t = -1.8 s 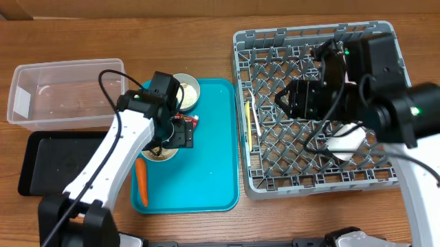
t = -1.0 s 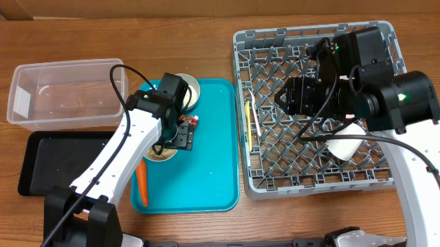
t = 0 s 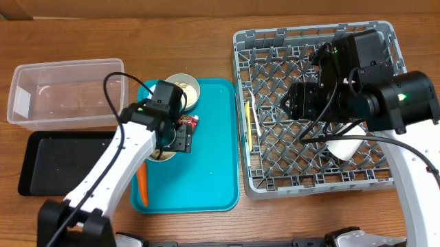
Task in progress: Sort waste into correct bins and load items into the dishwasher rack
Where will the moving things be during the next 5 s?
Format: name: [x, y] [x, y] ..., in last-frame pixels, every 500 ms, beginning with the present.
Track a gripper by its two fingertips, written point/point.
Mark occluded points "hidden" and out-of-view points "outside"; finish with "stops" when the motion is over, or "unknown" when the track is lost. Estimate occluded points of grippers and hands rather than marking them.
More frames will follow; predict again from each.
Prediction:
white bowl: [160, 144] [160, 144] [157, 152] [129, 154] [90, 149] [88, 151] [90, 150] [91, 151] [109, 113] [156, 86] [216, 83]
orange carrot: [142, 181] [142, 181] [142, 183] [151, 183] [147, 183] [146, 183] [146, 183] [146, 183] [146, 183] hidden hidden
robot's left gripper: [159, 142]/[186, 143] [173, 145]/[186, 147] [176, 152]/[176, 152] [150, 142]/[150, 142] [95, 137]/[95, 137] [93, 145]/[93, 145] [94, 145]/[94, 145] [99, 148]/[99, 148] [102, 123]/[102, 123] [212, 70]/[212, 70] [265, 78]/[265, 78]
robot's right gripper: [282, 105]/[307, 107] [283, 107]/[307, 109] [283, 107]/[307, 109] [283, 107]/[308, 108] [284, 106]/[309, 108] [284, 107]/[310, 108] [284, 107]/[310, 109] [284, 107]/[310, 109] [294, 90]/[319, 96] [339, 82]/[368, 96] [341, 84]/[370, 98]

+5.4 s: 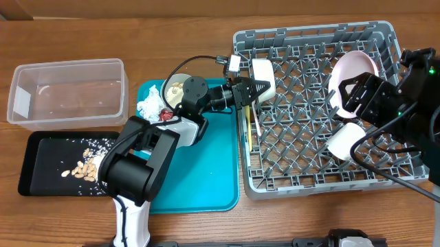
robot's left gripper: [270, 85]/[271, 85] [281, 86]/[281, 86] [274, 85]/[274, 85] [263, 85]/[268, 86] [236, 87]/[241, 81] [205, 99]/[220, 90] [182, 86]/[199, 90] [197, 99]/[206, 102] [195, 95]/[196, 95] [194, 96]/[196, 97] [193, 98]/[193, 98]
robot's right gripper: [341, 86]/[370, 101] [341, 87]/[370, 102] [341, 87]/[370, 102] [343, 87]/[372, 102] [342, 90]/[372, 105] [341, 90]/[373, 106] [341, 90]/[373, 106] [341, 90]/[373, 107] [341, 93]/[373, 109] stops

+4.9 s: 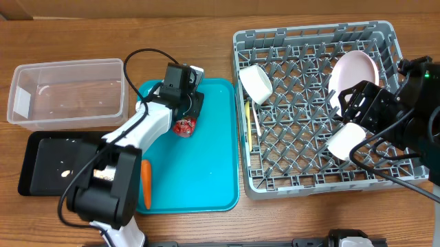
pale grey bowl: hidden hidden hidden hidden hidden hidden hidden [101, 144] [92, 148] [83, 152] [79, 155]
robot's left gripper: [193, 98]/[193, 98] [195, 100]/[195, 100] [214, 138]/[214, 138] [207, 154]/[213, 156] [207, 158]/[207, 158] [204, 144]/[204, 144] [152, 134]/[152, 133] [102, 136]/[102, 135] [86, 152]/[86, 152] [84, 153]/[84, 153] [84, 155]/[84, 155]

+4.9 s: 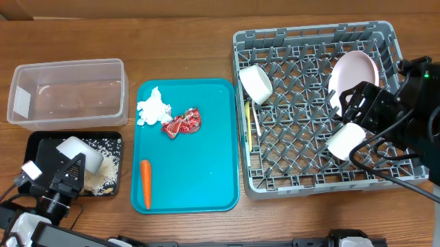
pale grey bowl: [80, 154] [78, 155] [77, 156] [80, 152] [96, 144] [144, 112] [206, 98] [266, 106] [280, 110] [281, 112] [283, 115]
robot's left gripper: [83, 155]/[83, 155] [84, 156]/[84, 156] [81, 156]/[81, 156] [85, 153]/[85, 153] [90, 151]/[90, 151] [151, 128]/[151, 128] [240, 104]/[240, 104] [282, 112]/[282, 113] [280, 114]/[280, 114] [284, 115]/[284, 115] [285, 119]/[285, 119]

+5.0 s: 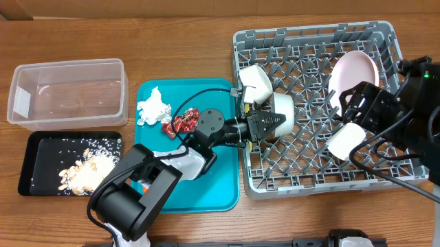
pale grey bowl: [283, 115] [282, 115] [280, 115] [273, 117] [263, 122] [260, 130] [254, 132] stops
red foil wrapper: [181, 123] [181, 123] [181, 123] [181, 123] [181, 123] [176, 124] [175, 123] [175, 123] [175, 123] [166, 110] [151, 89]
robot's left gripper: [285, 119]/[285, 119] [285, 119]/[285, 119] [282, 117]/[283, 117] [276, 120]/[277, 120] [272, 125]/[281, 124] [249, 134]/[264, 126] [206, 151]/[230, 144] [175, 130]/[202, 130] [162, 121]/[192, 124] [178, 130]/[185, 131] [156, 97]/[156, 97]

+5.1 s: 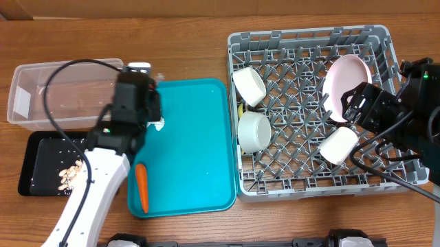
red foil wrapper: [148, 84] hidden [96, 97] [92, 99] hidden hidden [79, 99] stops
crumpled white napkin: [146, 112] [146, 112] [146, 112] [147, 112] hidden hidden [100, 91] stops
robot's left gripper: [139, 95]/[140, 95] [95, 98]/[118, 92] [134, 102]/[159, 101] [146, 111]/[168, 111] [156, 117]/[156, 117] [113, 74]/[113, 74] [115, 102]/[134, 99] [149, 152]/[163, 150] [143, 173]/[154, 170] [132, 184]/[149, 176] [136, 186]/[149, 180]
robot's right gripper: [344, 98]/[380, 115] [343, 100]/[379, 117] [343, 104]/[379, 121] [342, 106]/[379, 124] stops

